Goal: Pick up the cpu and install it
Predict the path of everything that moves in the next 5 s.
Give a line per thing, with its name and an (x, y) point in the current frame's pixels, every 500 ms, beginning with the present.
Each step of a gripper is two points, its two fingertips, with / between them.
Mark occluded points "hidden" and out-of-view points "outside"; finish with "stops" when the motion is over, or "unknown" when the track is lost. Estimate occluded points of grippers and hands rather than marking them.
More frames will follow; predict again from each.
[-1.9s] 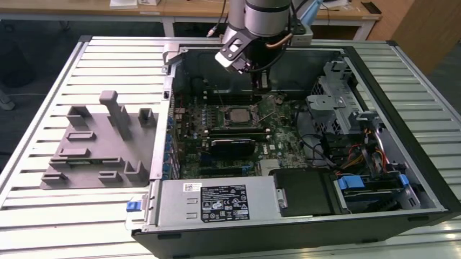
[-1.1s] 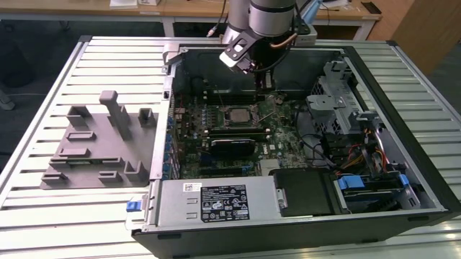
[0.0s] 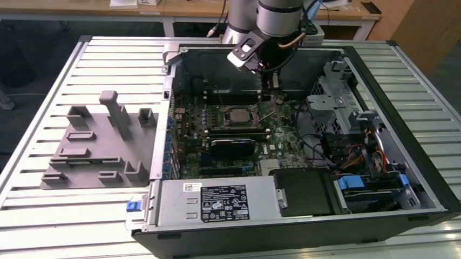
gripper: (265, 102)/(265, 102) (268, 102)/(268, 102) (272, 102)/(272, 102) (276, 102)/(276, 102) (280, 102)/(280, 102) (282, 102)/(282, 102) (282, 103)/(282, 103) (281, 105)/(281, 104) stops

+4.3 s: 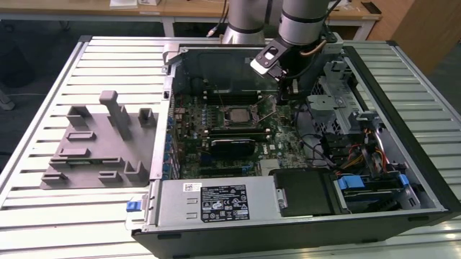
metal CPU socket retention bracket: (264, 109) (263, 109) (263, 109) (263, 109) (262, 108) (261, 107) (259, 107) (257, 106) (256, 106) (246, 112) (241, 115)
gripper: (281, 106)/(281, 106) (281, 106)/(281, 106) (279, 107)/(279, 106) (277, 107)/(277, 106) (275, 107)/(275, 106) (272, 107)/(272, 106) (269, 107)/(269, 107) (266, 107)/(266, 107) (263, 107)/(263, 107) (260, 107)/(260, 107) (257, 107)/(257, 107)

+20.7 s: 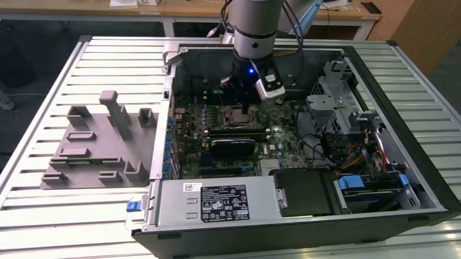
gripper: (244, 114)/(244, 114) (243, 114)/(243, 114) (243, 114)/(243, 114) (242, 114)/(242, 114) (241, 115)/(241, 115) (239, 116)/(239, 116) (238, 116)/(237, 116) (237, 116)/(237, 116) (234, 116)/(234, 116) (231, 117)/(231, 117) (230, 118)/(230, 118)

